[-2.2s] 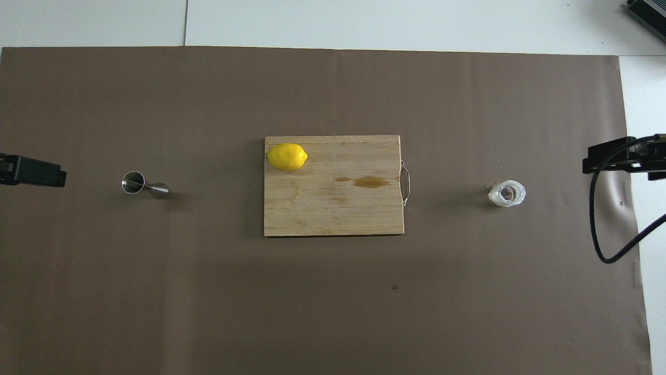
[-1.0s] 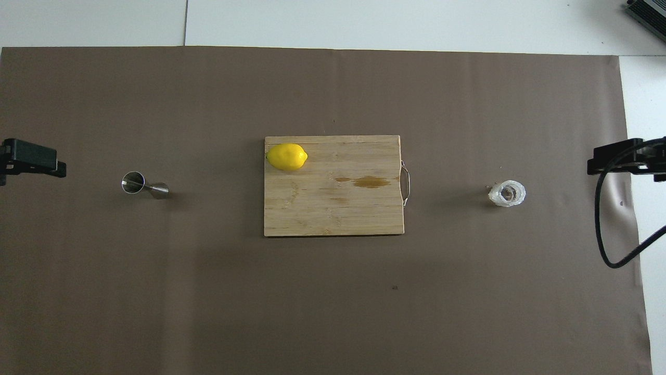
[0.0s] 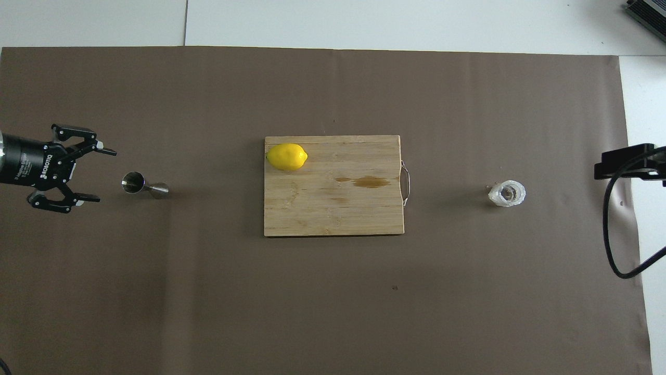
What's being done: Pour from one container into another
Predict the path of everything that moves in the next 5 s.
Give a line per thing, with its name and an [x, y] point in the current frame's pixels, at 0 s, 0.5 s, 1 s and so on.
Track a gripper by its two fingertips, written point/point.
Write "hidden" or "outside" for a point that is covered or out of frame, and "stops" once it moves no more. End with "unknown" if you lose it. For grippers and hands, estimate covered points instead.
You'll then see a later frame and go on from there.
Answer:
steel jigger: [145, 185] [145, 185] [145, 185] [145, 185] [145, 185] [145, 185] [145, 185] [145, 185] [145, 185] [145, 186] [144, 169]
robot's left gripper: [110, 153]/[95, 196] [105, 160]/[110, 203] [111, 172]/[128, 207] [119, 176]/[136, 210] [124, 173]/[142, 208] [124, 174]/[142, 207] [127, 175]/[142, 203] [126, 173]/[143, 200] [129, 172]/[146, 198] [133, 175]/[144, 192] [132, 158]/[143, 177]
robot's right gripper: [665, 178]/[600, 171] outside/[603, 174] [665, 180]/[603, 172] [659, 172]/[598, 168] [652, 171]/[592, 169] stops

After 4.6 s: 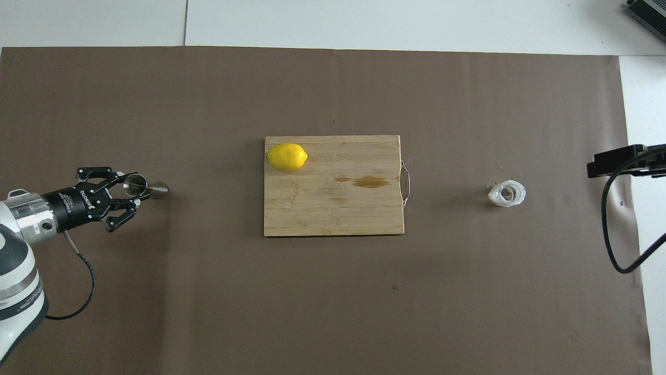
steel jigger: [145, 186] [144, 162] [205, 141] [303, 149] [346, 173] [352, 176] stops
robot's left gripper: [133, 175]/[144, 192] [130, 146]/[141, 166] [201, 124]/[211, 145] [294, 135]/[309, 153] [338, 161]/[353, 178] [343, 164]/[358, 180] [340, 165]/[359, 183] [336, 152]/[366, 180] [313, 129]/[331, 171] [246, 140]/[237, 186] [191, 154]/[157, 184]
robot's right gripper: [653, 170]/[593, 170] [653, 170]/[593, 170] [652, 170]/[592, 170] [652, 170]/[592, 170] [652, 170]/[592, 170] [652, 170]/[592, 170] [652, 170]/[592, 170] [647, 170]/[587, 171] [616, 161]/[566, 177] [587, 157]/[556, 194] [544, 166]/[534, 207]

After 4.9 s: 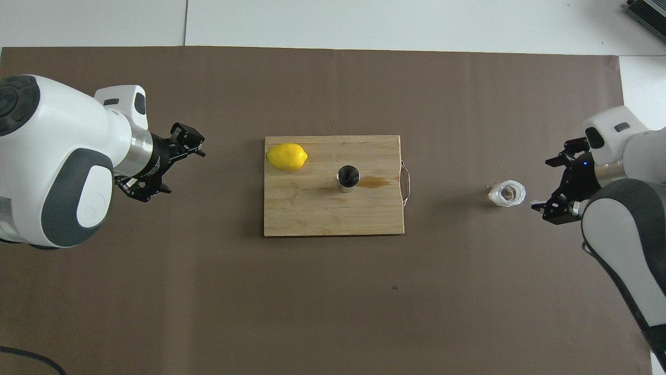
small clear glass: [507, 194] [507, 194] [507, 194] [507, 194] [506, 194] [505, 193] [498, 185] [478, 176] [445, 170] [413, 171] [386, 177]
robot's left gripper: [198, 153]/[167, 186] [151, 159]/[104, 165] [113, 173]/[61, 162] [86, 178]/[26, 166] [92, 183]/[32, 177] [80, 179]/[19, 178] [86, 182]/[26, 180] stops
robot's right gripper: [550, 164]/[537, 205] [532, 164]/[530, 203] [525, 170]/[527, 207] [510, 176]/[513, 212] [505, 180]/[506, 212] [501, 185]/[501, 203] [498, 175]/[497, 194] [476, 168]/[474, 188] [444, 163]/[441, 184] [418, 165]/[414, 186] [394, 173]/[390, 195]

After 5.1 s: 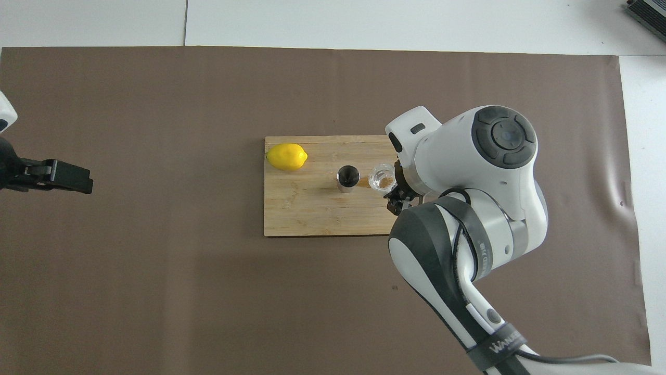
small clear glass: [383, 178] [370, 174] hidden hidden hidden hidden [374, 168] stops
robot's right gripper: [393, 172]/[389, 194] [383, 167]/[380, 189] [381, 166]/[378, 188] [386, 167]/[386, 190] [380, 165]/[381, 187] [379, 159]/[381, 181] [374, 158]/[377, 180] [372, 156]/[376, 178] [371, 156]/[375, 178] [373, 155]/[378, 176] [376, 153]/[381, 174]

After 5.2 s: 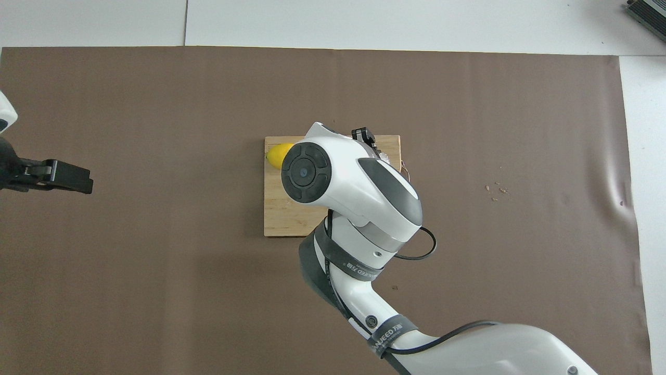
small clear glass: [376, 164] hidden hidden [381, 159] [406, 155] [428, 156] [466, 161] [498, 176] [500, 189] stops
robot's right gripper: [376, 153]/[380, 174] [373, 154]/[377, 176] [380, 151]/[382, 173] [392, 148]/[394, 171] [417, 149]/[418, 170] [436, 148]/[437, 169] [465, 151]/[466, 171] [496, 168]/[497, 187] [496, 182]/[498, 200] [497, 177]/[500, 208] [506, 164]/[506, 202]

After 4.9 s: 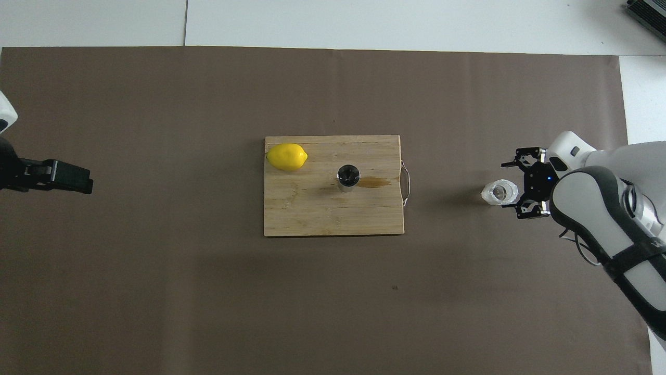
robot's right gripper: [504, 166]/[505, 203] [525, 156]/[518, 198] [540, 162]/[510, 196] [571, 154]/[520, 166] [574, 175]/[519, 164] [578, 182]/[522, 171] [589, 181]/[533, 169] [605, 181]/[549, 167] stops

